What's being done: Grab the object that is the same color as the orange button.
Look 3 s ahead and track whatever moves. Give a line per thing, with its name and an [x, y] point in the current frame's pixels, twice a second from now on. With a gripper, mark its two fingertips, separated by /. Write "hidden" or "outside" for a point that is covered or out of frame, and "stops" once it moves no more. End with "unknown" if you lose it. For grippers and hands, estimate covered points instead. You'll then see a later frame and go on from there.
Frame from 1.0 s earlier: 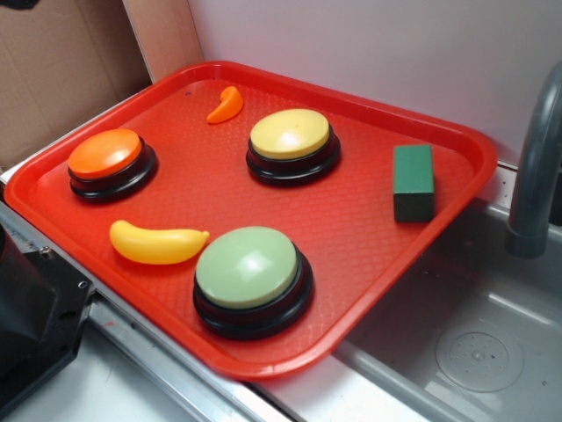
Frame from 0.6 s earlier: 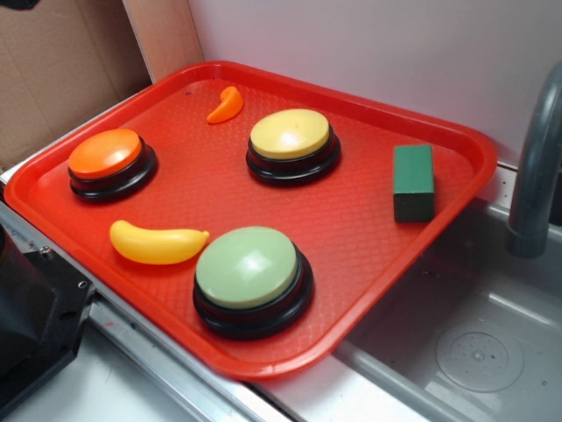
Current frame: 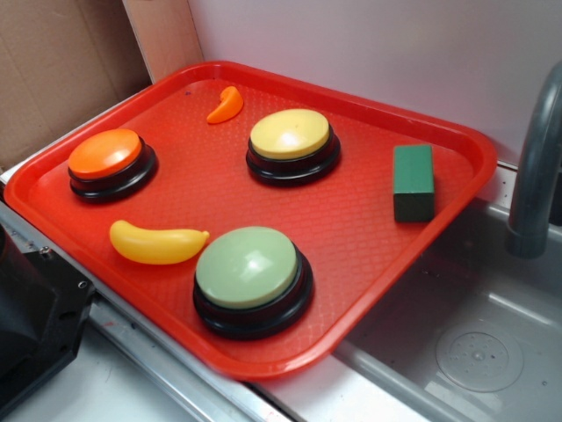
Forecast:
orange toy pepper: [227, 105] [227, 105] [227, 105] [227, 105] [227, 105] [204, 111] [169, 94]
robot's right gripper: outside/[125, 3] [148, 5]/[216, 5] [183, 50]/[244, 49] [192, 83]/[247, 81] [208, 103]/[258, 100] [215, 110]/[243, 110] [186, 96]/[214, 101]

